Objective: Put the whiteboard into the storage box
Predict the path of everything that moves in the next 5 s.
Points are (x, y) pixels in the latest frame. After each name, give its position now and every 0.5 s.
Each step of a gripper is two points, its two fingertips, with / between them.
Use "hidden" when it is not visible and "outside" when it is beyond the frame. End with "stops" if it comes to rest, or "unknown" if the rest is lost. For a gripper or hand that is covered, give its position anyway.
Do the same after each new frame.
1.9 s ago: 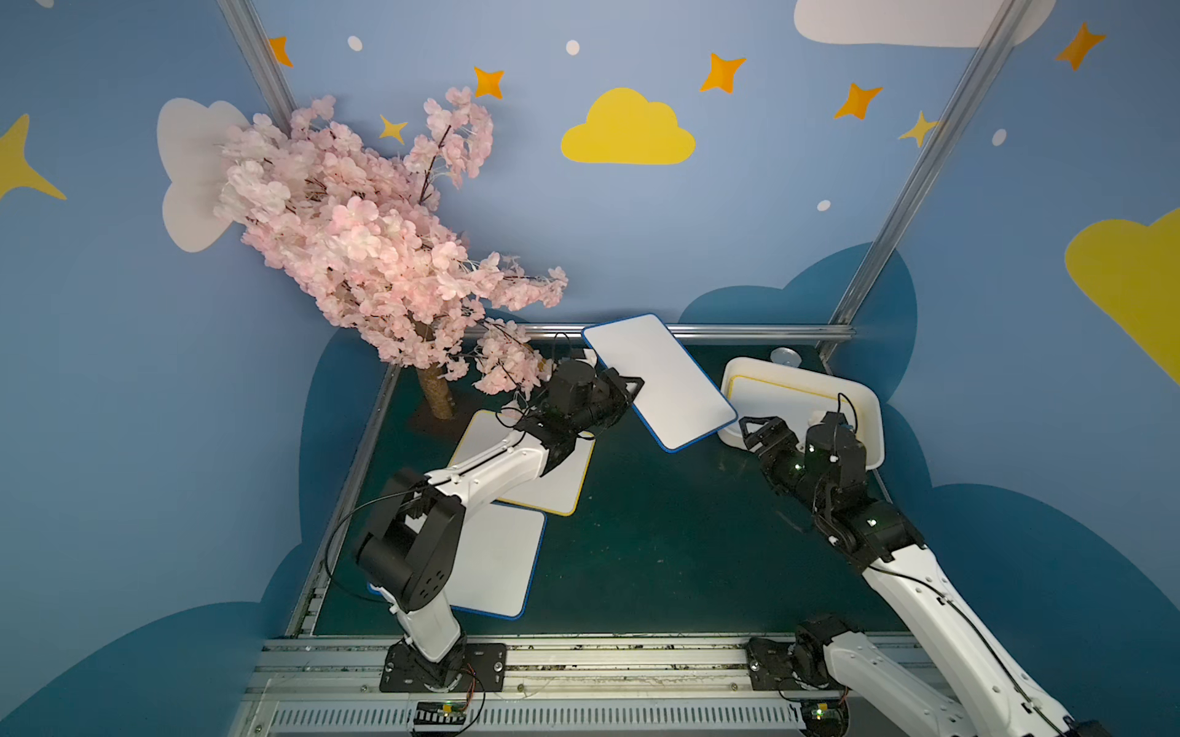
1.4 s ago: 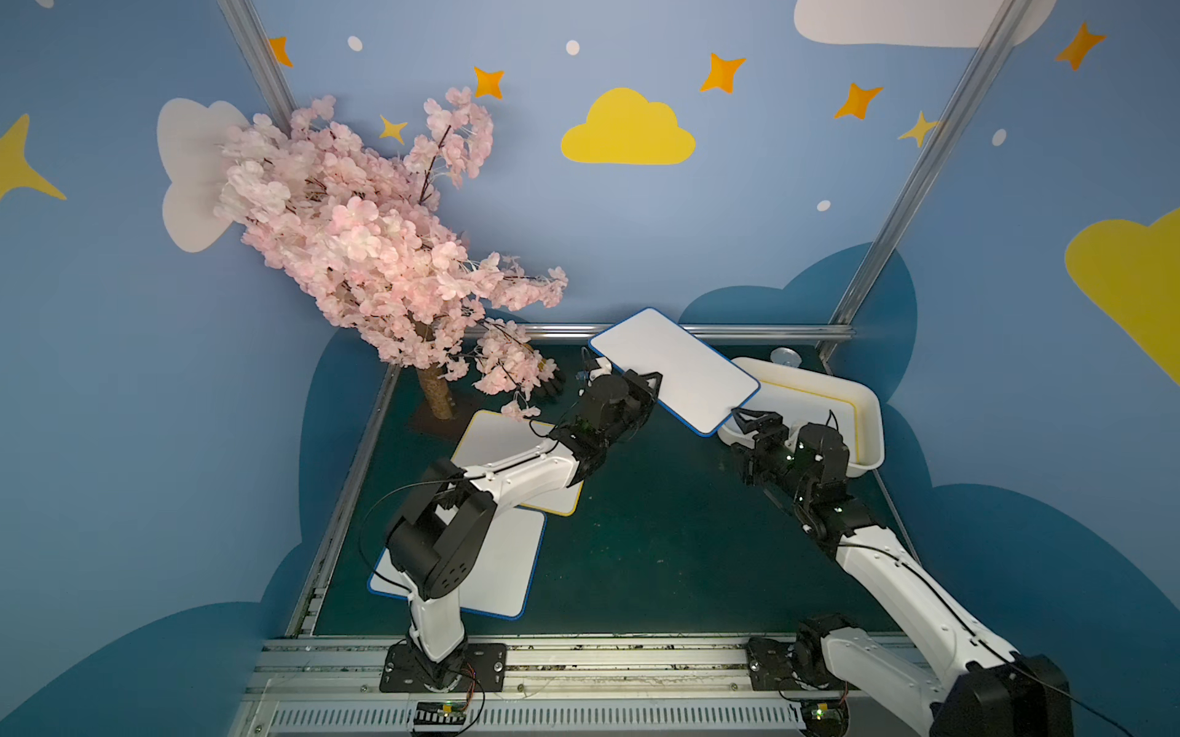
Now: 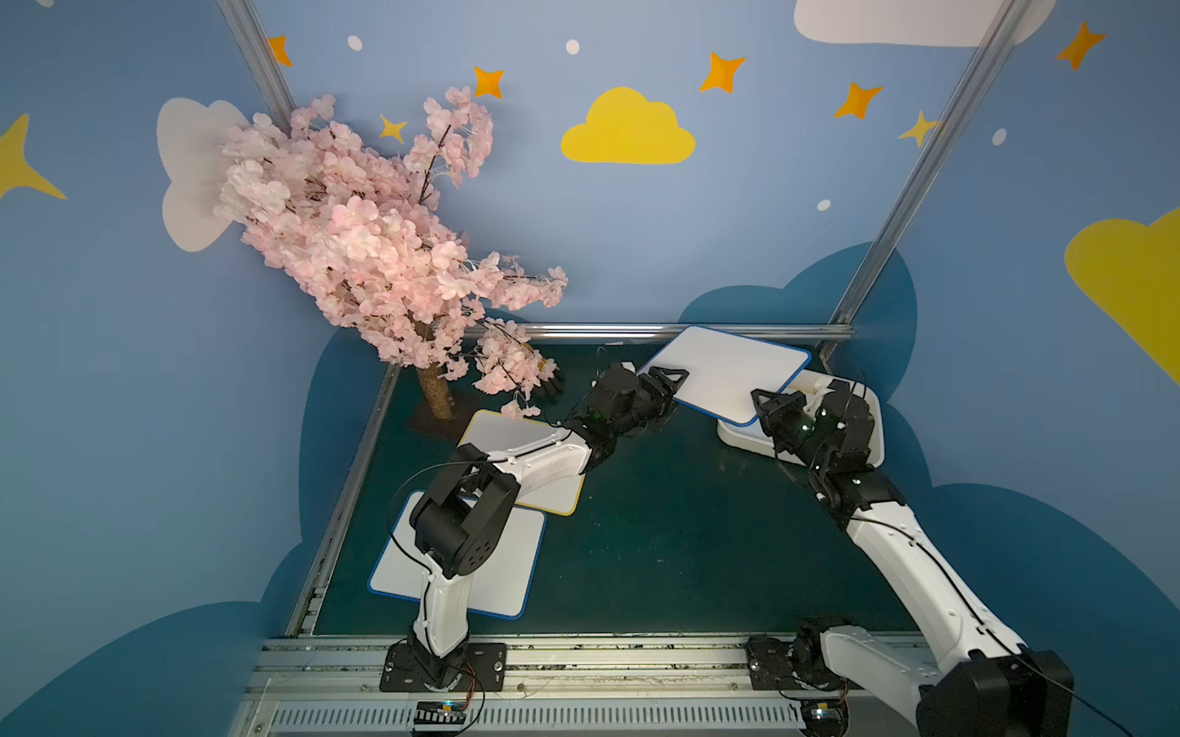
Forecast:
blue-framed whiteboard 1: (725, 374) (798, 361) (805, 375) (789, 382) (765, 386) (754, 394) (755, 402) (756, 406) stops
white storage box: (800, 416) (800, 416) (799, 416) (797, 415) (771, 413) (758, 413) stops
yellow-framed whiteboard 2: (795, 418) (795, 418) (794, 418) (791, 418) (767, 417) (754, 416) (752, 416) (752, 416) hidden hidden hidden
robot's left gripper: (677, 398)/(686, 373) (657, 428)/(680, 407) (655, 437)/(681, 421) (656, 441)/(682, 425) (655, 441)/(681, 424) (656, 441)/(681, 424) (657, 440)/(682, 424) (646, 446)/(675, 431) (619, 454)/(656, 444) (567, 468)/(610, 465) (561, 477)/(601, 474)
robot's right gripper: (757, 391)/(758, 392) (824, 371)/(824, 372) (834, 387)/(835, 388) (818, 389)/(819, 390) (801, 390)/(801, 391) (793, 403)/(793, 404) (793, 409)/(795, 415) (794, 407)/(803, 426) (799, 413)/(820, 432) (780, 419)/(816, 431) (734, 428)/(767, 439)

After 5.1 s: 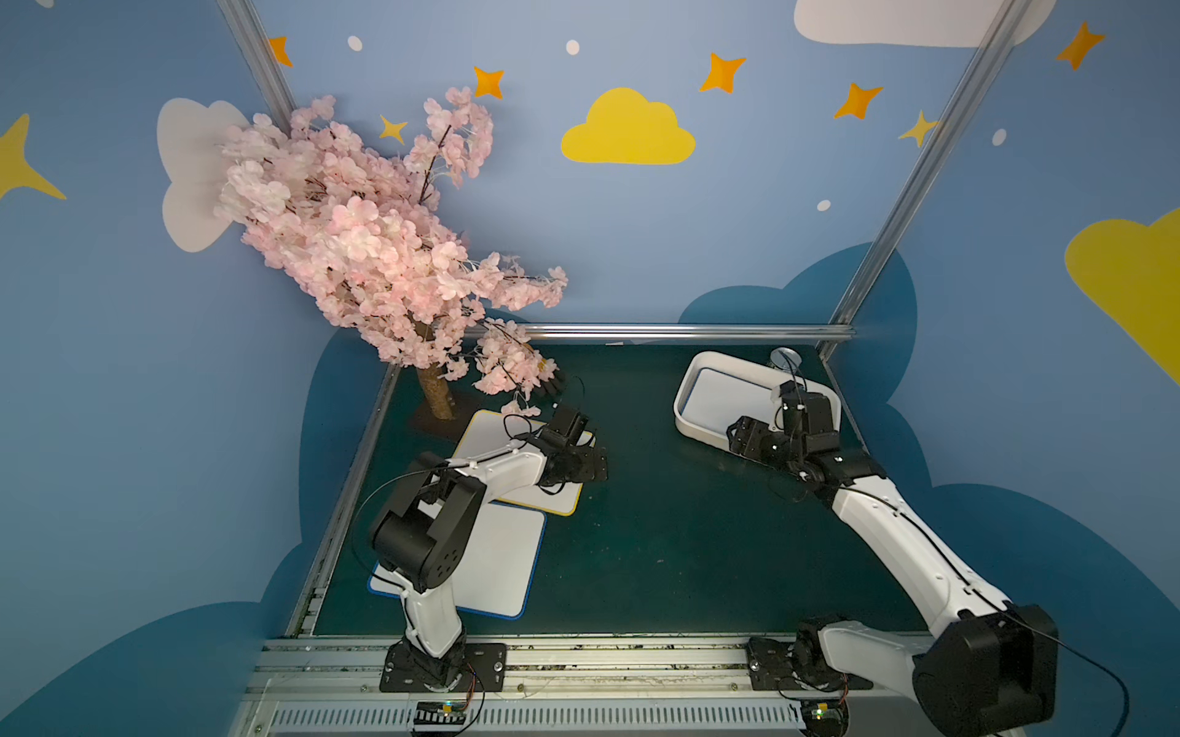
yellow-framed whiteboard 1: (522, 462) (537, 464) (583, 477) (625, 490) (625, 490) (625, 490) (628, 493) (631, 497) (631, 494) stops
robot's left gripper: (567, 474)/(606, 469) (600, 467)/(631, 460) (657, 487)/(687, 482) (671, 503)/(706, 500) (575, 438)/(616, 438) (558, 425)/(597, 432) (564, 444)/(599, 448) (577, 444)/(612, 446) stops
robot's right gripper: (732, 429)/(765, 441) (728, 434)/(759, 446) (733, 436)/(765, 449) (749, 441)/(785, 455) (691, 473)/(729, 482) (684, 497)/(720, 514) (682, 509)/(717, 529) (668, 505)/(703, 525) (669, 492)/(697, 518) (677, 479)/(691, 512) (660, 480)/(666, 510)

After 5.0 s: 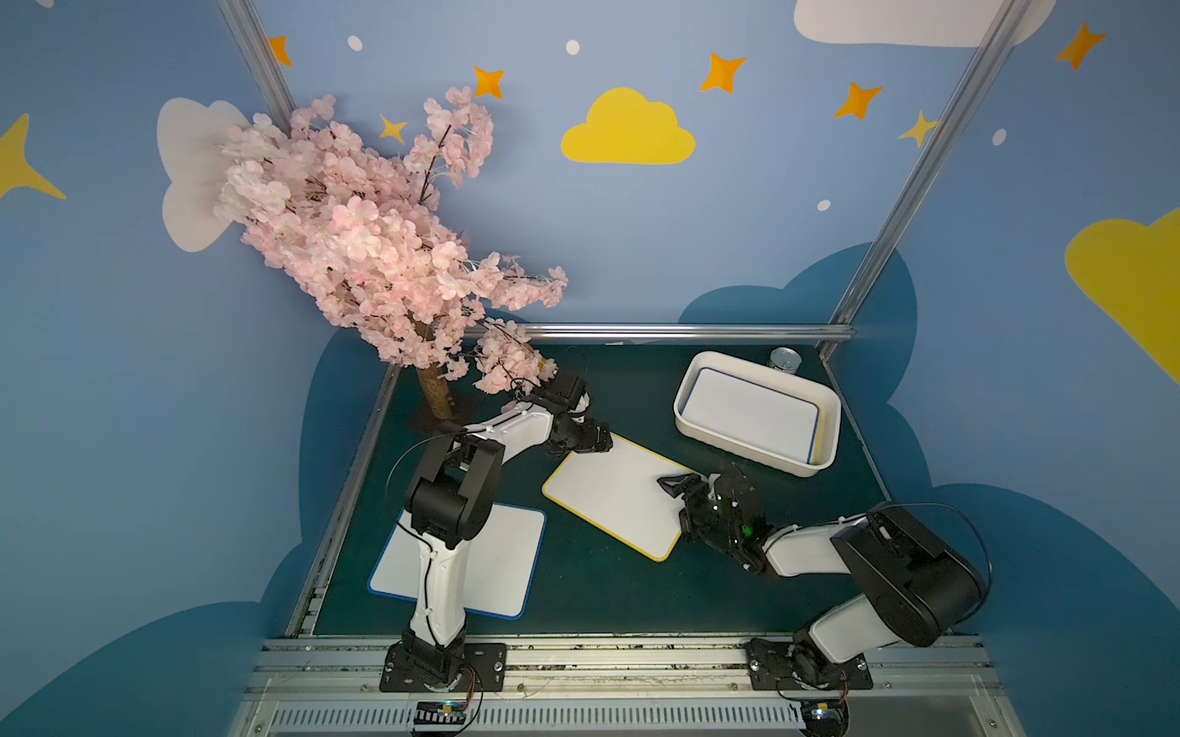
yellow-framed whiteboard 1: (621, 494) (618, 499) (625, 499) (627, 499) (636, 491) (677, 462) (745, 398) (784, 383) (776, 391) (766, 399) (759, 404)
robot's left gripper: (574, 449)/(611, 446) (573, 452)/(609, 446) (574, 454)/(610, 447) (575, 454)/(611, 447) (582, 442)/(618, 438) (581, 413)/(619, 419) (600, 415)/(638, 433) (617, 429)/(653, 453) (626, 437)/(660, 462) stops
robot's right gripper: (660, 481)/(666, 510) (652, 484)/(663, 507) (668, 487)/(679, 507) (676, 502)/(679, 508) (683, 491)/(684, 492) (719, 461)/(720, 462) (799, 399)/(799, 400) (841, 385)/(841, 386) (831, 391)/(831, 392) (822, 396)/(822, 397) (808, 401)/(808, 401)

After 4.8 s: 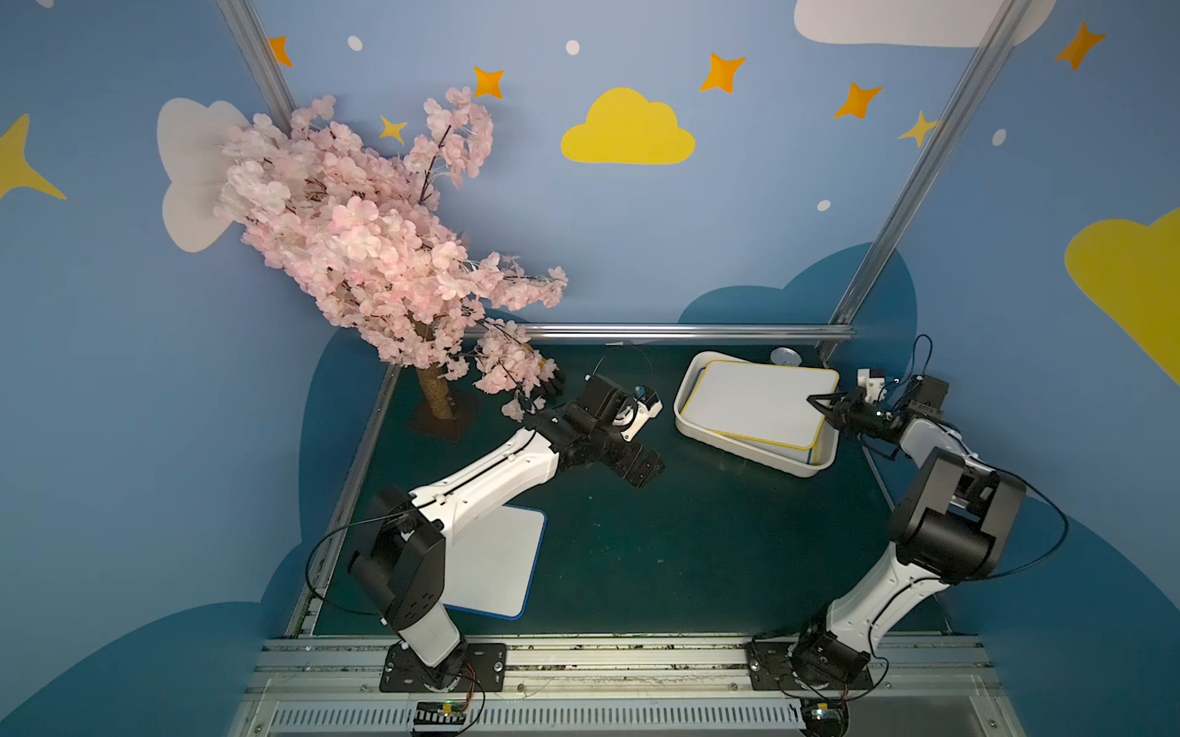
robot's left gripper: (627, 440)/(661, 467) (626, 444)/(660, 470) (624, 446)/(658, 473) (621, 444)/(656, 470) (613, 442)/(650, 466) (602, 441)/(642, 461) (571, 478)/(615, 487) (526, 534)/(572, 529) (542, 535)/(581, 522) (564, 521)/(602, 510) (536, 520)/(576, 507)
robot's right gripper: (810, 398)/(810, 399) (807, 398)/(808, 404) (806, 389)/(809, 405) (797, 395)/(806, 416) (792, 404)/(812, 426) (790, 415)/(822, 432) (753, 389)/(791, 401) (672, 461)/(708, 464) (662, 477)/(697, 480) (681, 470)/(716, 476) (667, 489)/(702, 492)

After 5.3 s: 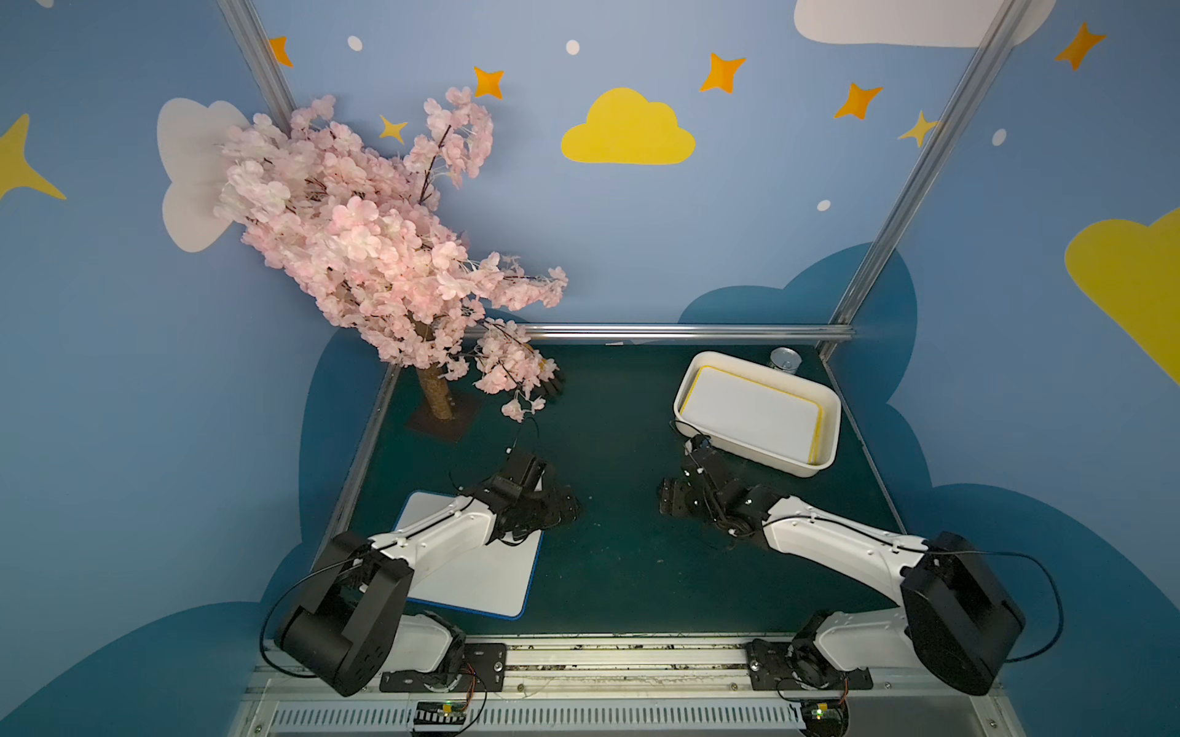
blue-framed whiteboard 2: (459, 553) (485, 544) (534, 530) (570, 520) (570, 520) (570, 520) (570, 520) (572, 520) (577, 517) stops
robot's left gripper: (541, 523)/(580, 510) (568, 508)/(605, 497) (617, 495)/(654, 488) (635, 486)/(672, 483) (545, 466)/(588, 466) (501, 473)/(544, 471) (496, 469)/(538, 463) (504, 478)/(544, 470) (518, 481)/(559, 475) stops
robot's right gripper: (660, 488)/(695, 491) (665, 486)/(699, 489) (689, 473)/(722, 482) (706, 475)/(740, 486) (659, 495)/(695, 500) (626, 508)/(663, 509) (628, 511)/(666, 514) (622, 512)/(660, 514) (617, 503)/(653, 509) (624, 482)/(654, 497) (635, 470)/(653, 497)

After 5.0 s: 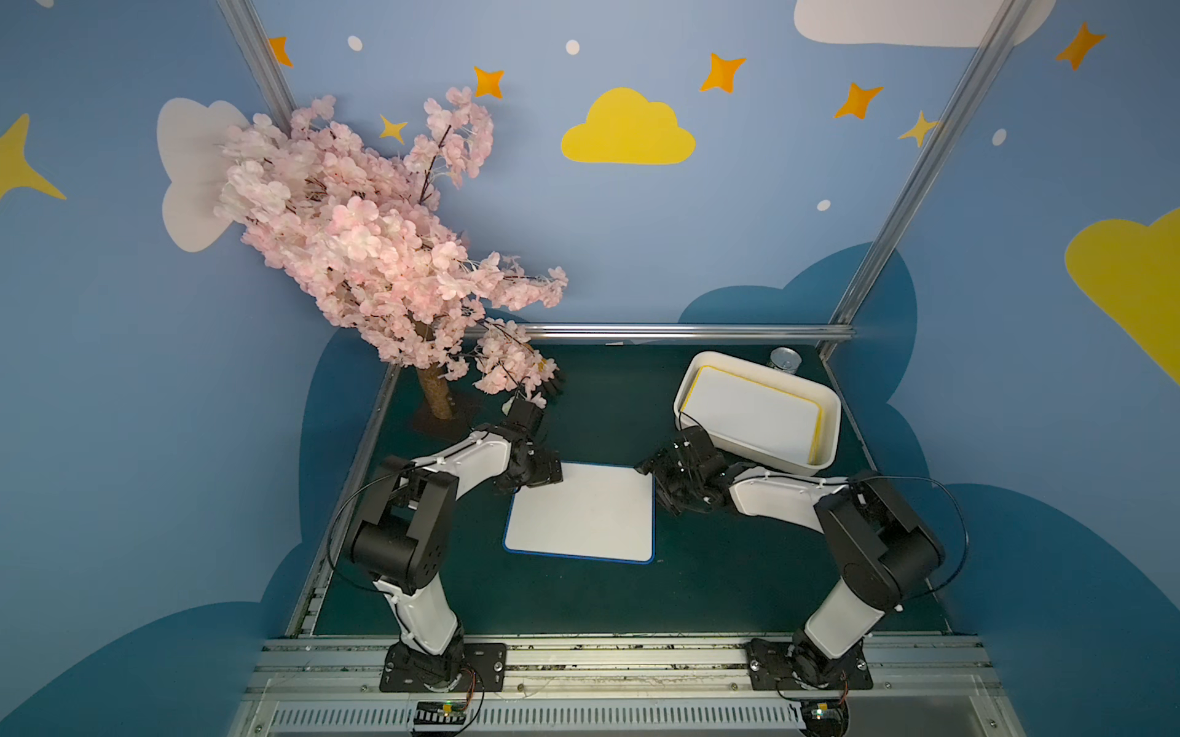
blue-framed whiteboard 2: (583, 510) (583, 507) (585, 514) (587, 516) (588, 513) (606, 495) (697, 419) (763, 405) (763, 401) stops
robot's left gripper: (518, 486)/(559, 478) (517, 489)/(557, 477) (520, 489)/(558, 476) (522, 490)/(561, 476) (522, 489)/(561, 476) (531, 469)/(570, 457) (552, 446)/(594, 452) (579, 463)/(619, 478) stops
robot's right gripper: (635, 470)/(653, 497) (627, 463)/(637, 491) (626, 474)/(637, 496) (633, 486)/(639, 498) (636, 482)/(636, 483) (640, 478)/(640, 479) (735, 388)/(735, 388) (821, 390)/(822, 391) (822, 379)/(822, 379) (804, 378)/(804, 378) (801, 373)/(804, 386)

